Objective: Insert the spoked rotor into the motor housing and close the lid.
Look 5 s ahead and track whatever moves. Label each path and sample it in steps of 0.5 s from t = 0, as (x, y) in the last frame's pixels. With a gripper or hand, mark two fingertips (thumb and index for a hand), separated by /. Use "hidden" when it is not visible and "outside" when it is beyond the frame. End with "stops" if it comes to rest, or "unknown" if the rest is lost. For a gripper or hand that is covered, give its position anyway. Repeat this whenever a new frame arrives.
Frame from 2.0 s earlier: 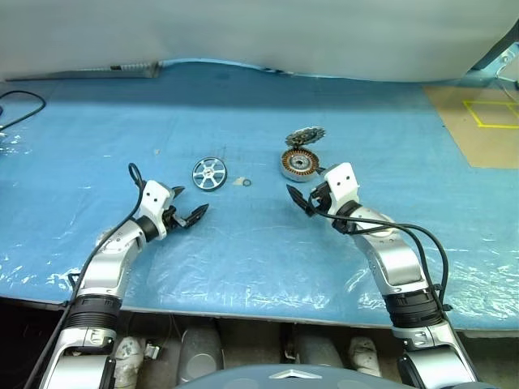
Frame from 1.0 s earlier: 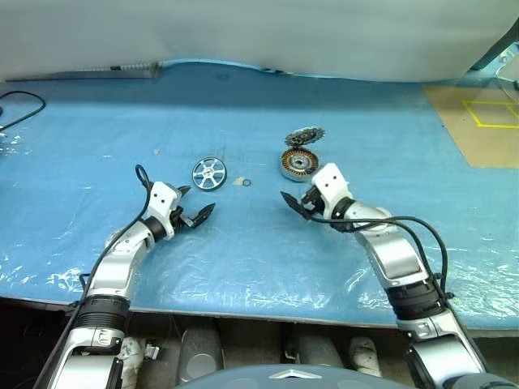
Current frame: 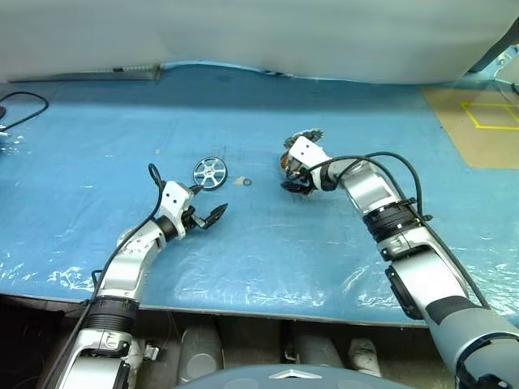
motor housing with copper coils: (298, 166) (271, 197) (261, 207) (261, 208) (262, 208) (264, 208) stops
round silver motor lid: (303, 139) (270, 169) (258, 179) (258, 180) (259, 179) (259, 179) (262, 180) stops
small dark washer ring: (247, 182) (245, 184) (244, 184) (245, 184) (246, 183) (247, 182) (250, 182) (251, 182) (251, 182) (251, 182) (302, 164)
left gripper: (204, 186)/(228, 203) (206, 195)/(229, 215) (207, 198)/(230, 217) (209, 188)/(230, 208) (212, 177)/(230, 196) (215, 165)/(230, 185) (235, 162)/(242, 177) (252, 169)/(254, 182) (253, 173)/(253, 186) (248, 176)/(251, 185) (249, 179)/(251, 182)
right gripper: (281, 185)/(289, 156) (260, 212)/(265, 183) (241, 228)/(252, 194) (248, 232)/(260, 198) (260, 233)/(273, 201) (272, 235)/(286, 203) (268, 237)/(286, 207) stops

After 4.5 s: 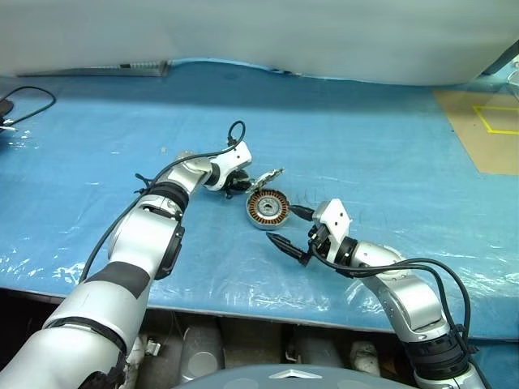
small dark washer ring: (251, 182) (302, 164) (302, 164) (302, 164) hidden hidden hidden hidden hidden hidden (259, 206)
left gripper: (248, 176)/(251, 185) (249, 179)/(251, 182) (247, 150)/(255, 167) (233, 158)/(244, 180) (229, 181)/(244, 204) (237, 195)/(255, 217) (236, 205)/(256, 226) (230, 208)/(251, 228) (230, 209)/(251, 231) stops
right gripper: (266, 233)/(288, 207) (266, 233)/(288, 207) (296, 207)/(320, 190) (295, 177)/(314, 168) (283, 168)/(296, 162) (282, 167)/(287, 161) (299, 177)/(303, 172) (313, 202)/(320, 196) (287, 204)/(292, 198) (261, 207)/(264, 201) (253, 212)/(262, 197)

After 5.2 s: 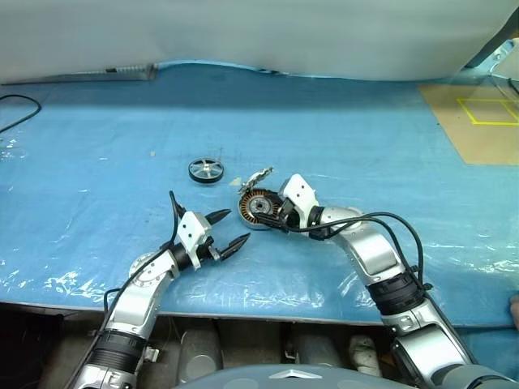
spoked rotor: (205, 170) (205, 170) (205, 170) (205, 170) (207, 170) (210, 170) (212, 169) (213, 170) (210, 171) (211, 177) (221, 210)
left gripper: (231, 210)/(251, 233) (232, 209)/(251, 232) (228, 208)/(248, 230) (223, 207)/(243, 228) (203, 190)/(223, 208) (206, 177)/(220, 190) (209, 163)/(218, 173) (212, 162)/(219, 171) (212, 166)/(217, 174) (213, 174)/(214, 179) (221, 202)/(221, 213)
right gripper: (252, 214)/(264, 194) (257, 202)/(259, 198) (255, 203)/(257, 199) (256, 202)/(258, 198) (261, 201)/(263, 198) (267, 205)/(269, 202) (273, 210)/(275, 206) (273, 209)/(274, 205) (270, 207)/(272, 203) (275, 208)/(277, 204) (297, 210)/(299, 206)

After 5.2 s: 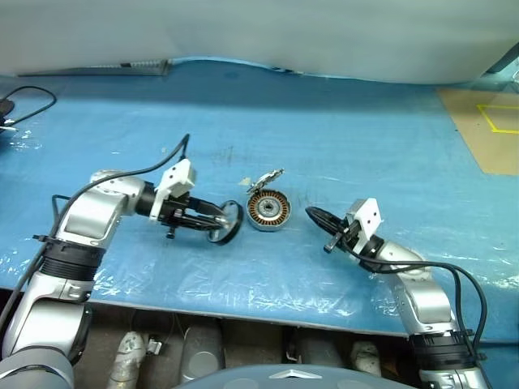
motor housing with copper coils: (268, 210) (267, 210) (265, 209) (264, 209) (258, 211) (250, 211) (247, 212) (245, 211) (243, 210) (242, 210) (238, 211)
round silver motor lid: (265, 181) (262, 178) (259, 176) (255, 173) (257, 174) (254, 175) (252, 178) (252, 179) (251, 180) (251, 181) (246, 180)
spoked rotor: (225, 223) (248, 218) (256, 210) (264, 202) (258, 202) (250, 203) (244, 204) (243, 205) (243, 206) (243, 207) (238, 207)
left gripper: (225, 214)/(223, 226) (249, 211)/(247, 222) (258, 204)/(257, 214) (268, 198)/(267, 206) (261, 199)/(259, 207) (251, 199)/(248, 207) (244, 203)/(241, 210) (248, 210)/(245, 220) (254, 218)/(252, 232) (263, 225)/(262, 229) (226, 224)/(229, 229)
right gripper: (306, 211)/(307, 207) (301, 220)/(303, 217) (295, 226)/(297, 223) (289, 232)/(291, 229) (288, 232)/(289, 229) (286, 231)/(287, 227) (285, 230)/(286, 227) (284, 230)/(286, 227) (284, 229)/(286, 226) (301, 190)/(303, 187) (274, 156)/(277, 153)

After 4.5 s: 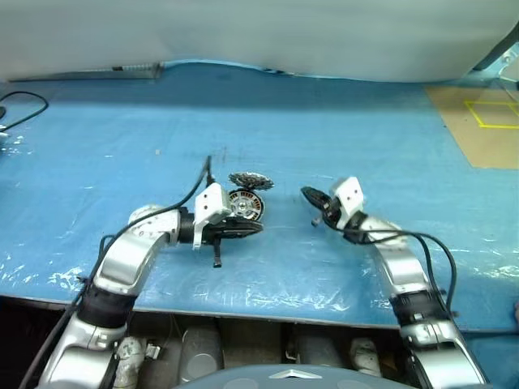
round silver motor lid: (251, 181) (246, 180) (242, 191) (240, 202) (241, 202) (243, 187) (246, 172) (246, 172) (244, 180) (239, 197) (236, 205)
left gripper: (263, 225)/(262, 229) (226, 224)/(229, 229) (217, 206)/(220, 209) (215, 207)/(218, 211) (218, 212)/(221, 216) (218, 213)/(221, 216) stops
right gripper: (301, 190)/(303, 187) (274, 156)/(277, 153) (244, 180)/(245, 176) (232, 199)/(233, 195) (249, 199)/(250, 196) (266, 202)/(267, 199) (283, 205)/(285, 202) (272, 174)/(274, 170) (246, 173)/(248, 170) (229, 196)/(230, 192) (226, 208)/(234, 195)
human hand: outside (505, 293)/(506, 321) (497, 287)/(498, 318) (428, 222)/(437, 239) (340, 134)/(351, 147) (296, 142)/(307, 154) (251, 150)/(262, 160) outside outside outside outside

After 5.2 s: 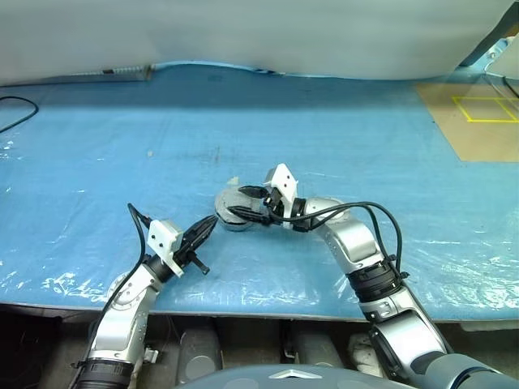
left gripper: (216, 215)/(218, 218) (216, 217)/(218, 220) (214, 219)/(217, 222) (214, 219)/(217, 222) (214, 218)/(217, 221) (214, 217)/(217, 221) (208, 210)/(210, 213) (200, 197)/(202, 200) (201, 189)/(202, 192) (208, 193)/(209, 197) (214, 202)/(215, 205)
right gripper: (227, 208)/(238, 189) (225, 211)/(241, 187) (224, 215)/(235, 190) (221, 213)/(234, 190) stops

